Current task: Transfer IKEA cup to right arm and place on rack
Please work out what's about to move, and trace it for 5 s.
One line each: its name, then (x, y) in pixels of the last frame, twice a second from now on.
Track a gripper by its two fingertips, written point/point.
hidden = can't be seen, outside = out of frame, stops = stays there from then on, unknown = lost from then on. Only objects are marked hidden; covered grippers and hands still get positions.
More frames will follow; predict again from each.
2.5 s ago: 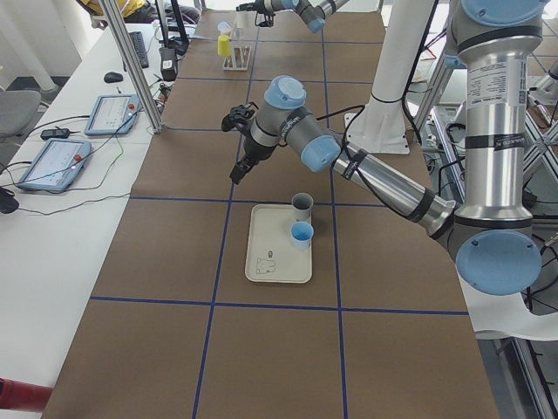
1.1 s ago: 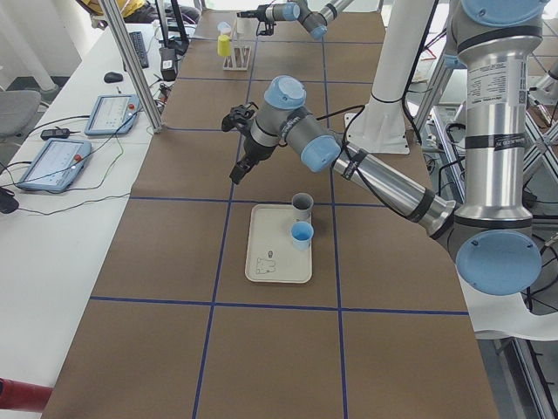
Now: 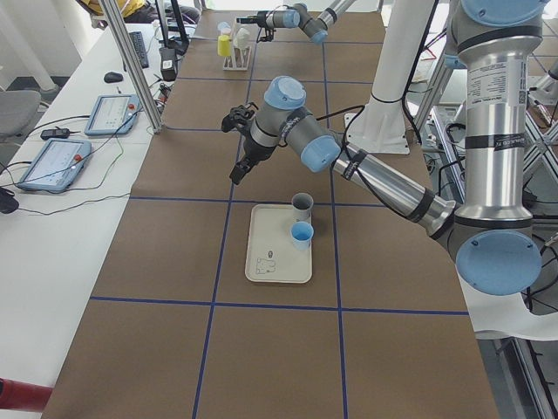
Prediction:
blue cup: (302, 236) (302, 236) (302, 236) (302, 236) (302, 236) (302, 236) (301, 234) (299, 231) (286, 220) (276, 187) (267, 153)
robot's left gripper: (236, 182)/(254, 165) (235, 186)/(253, 168) (236, 197)/(252, 178) (247, 219)/(259, 197) (271, 237)/(280, 215) (286, 248)/(294, 226) (294, 246)/(300, 229) (298, 239)/(298, 239) (284, 231)/(284, 230) (274, 195)/(274, 194) (264, 151)/(264, 151)
robot's right gripper: (248, 19)/(238, 21) (247, 27)/(236, 24) (254, 46)/(242, 33) (264, 54)/(253, 42) (271, 55)/(260, 45) (272, 53)/(261, 42) (273, 53)/(261, 43) (272, 53)/(260, 43) (272, 57)/(259, 47) (277, 77)/(261, 70) (290, 89)/(272, 84)

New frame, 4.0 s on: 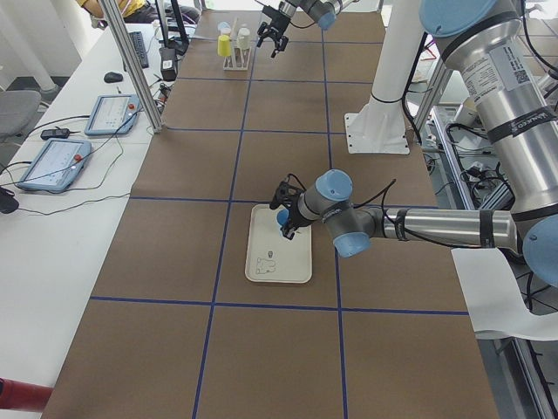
blue cup: (285, 219) (276, 185) (266, 152) (270, 126) (277, 103) (282, 86) hidden hidden hidden hidden hidden
robot's left gripper: (283, 229)/(284, 229) (274, 193)/(274, 192) (264, 149)/(264, 149) (268, 116)/(268, 115) (283, 103)/(283, 102) (291, 98)/(291, 97) stops
robot's right gripper: (272, 58)/(259, 48) (278, 78)/(261, 71) (290, 90)/(273, 84) (303, 93)/(283, 89) (306, 97)/(286, 94) stops

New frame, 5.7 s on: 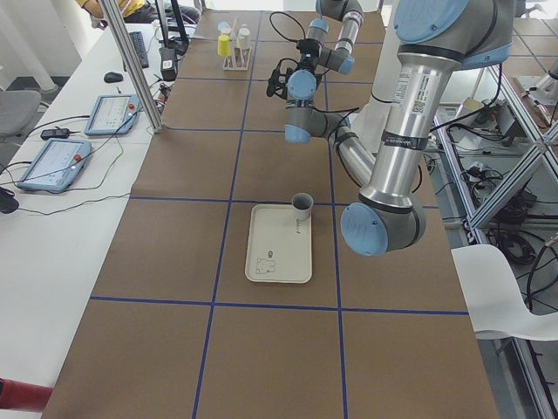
blue cup: hidden hidden hidden (248, 61) (241, 34) (241, 24) (241, 16) (242, 26) (242, 32) (243, 36) (244, 39)
robot's left gripper: (295, 99)/(295, 98) (287, 110)/(294, 89) (267, 131)/(276, 110) (247, 179)/(263, 161) (240, 199)/(259, 183) stops
robot's right gripper: (305, 97)/(290, 94) (302, 97)/(287, 93) (281, 91)/(268, 85) (258, 68)/(246, 60) (247, 33)/(234, 27) (248, 11)/(237, 9) (248, 10)/(237, 9) (245, 20)/(235, 18) (248, 22)/(238, 21) (250, 25)/(240, 25) (250, 28)/(240, 28)

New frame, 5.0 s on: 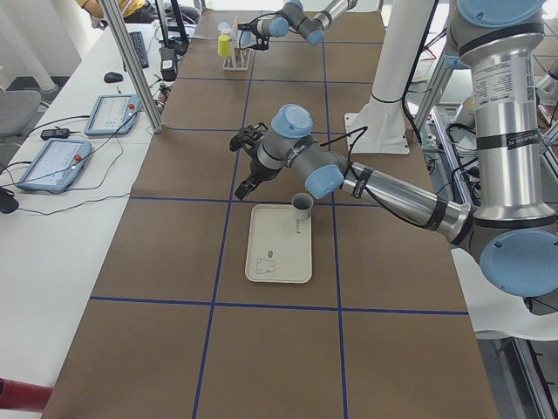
grey cup: (303, 206) (303, 206) (303, 206) (303, 206) (303, 206) (303, 206) (302, 206) (298, 204) (294, 202) (288, 168) (280, 118)
robot's left gripper: (241, 198)/(260, 181) (241, 198)/(260, 180) (241, 198)/(258, 180) (242, 198)/(257, 177) (262, 194)/(269, 173) (285, 206)/(290, 186) (295, 216)/(298, 196) (299, 213)/(300, 206) (298, 209)/(298, 209) (276, 194)/(276, 193) (269, 136)/(270, 136)
robot's right gripper: (250, 28)/(240, 27) (250, 31)/(240, 32) (251, 33)/(236, 33) (250, 45)/(236, 38) (257, 63)/(244, 50) (261, 66)/(249, 54) (261, 66)/(250, 54) (261, 66)/(250, 54) (262, 67)/(250, 55) (263, 72)/(250, 62) (269, 83)/(254, 75)

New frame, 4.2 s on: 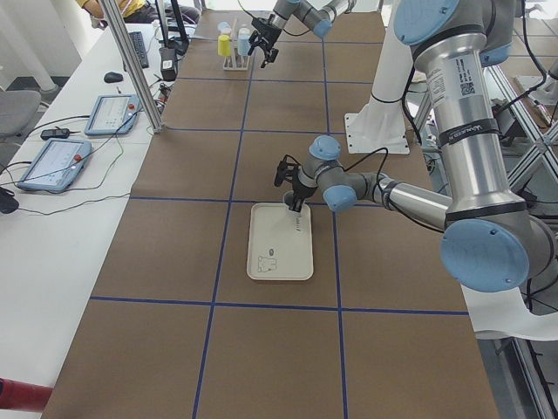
grey cup: (293, 202) (285, 151) (278, 101) (274, 76) hidden hidden hidden hidden hidden hidden hidden
robot's left gripper: (292, 209)/(292, 208) (272, 178)/(272, 177) (271, 116)/(271, 115) (278, 83)/(278, 82) (280, 81)/(280, 80) (281, 83)/(281, 82) (285, 84)/(285, 83) (285, 86)/(285, 85) (286, 87)/(286, 87) (286, 88)/(286, 87) (282, 94)/(285, 78)
robot's right gripper: (262, 68)/(250, 56) (264, 76)/(250, 66) (273, 85)/(257, 78) (289, 88)/(271, 84) (296, 92)/(277, 88) (294, 90)/(274, 84) (294, 89)/(274, 82) (296, 88)/(276, 82) (297, 87)/(277, 81) (294, 88)/(279, 83) (295, 90)/(281, 85)

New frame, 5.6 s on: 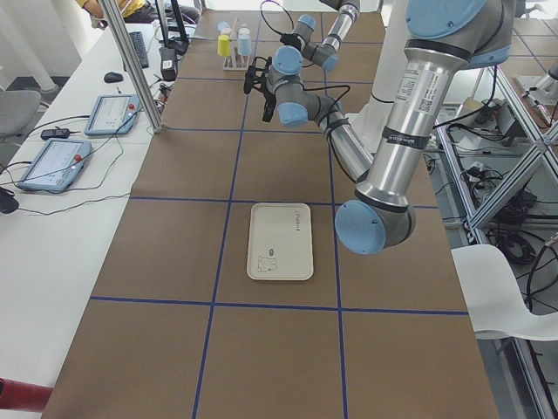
grey cup: hidden hidden hidden (247, 10) (245, 7) (245, 8) (246, 13) (247, 17) (246, 18) (246, 21) (245, 24)
robot's left gripper: (267, 116)/(272, 94) (246, 166)/(259, 147) (230, 205)/(249, 188) stops
robot's right gripper: (282, 89)/(268, 82) (260, 73)/(249, 64) (250, 36)/(240, 28) (250, 6)/(241, 4) outside (247, 2)/(240, 3) (248, 6)/(241, 8) (248, 9)/(241, 11) (248, 11)/(241, 13) (248, 13)/(242, 16) (250, 14)/(241, 17)

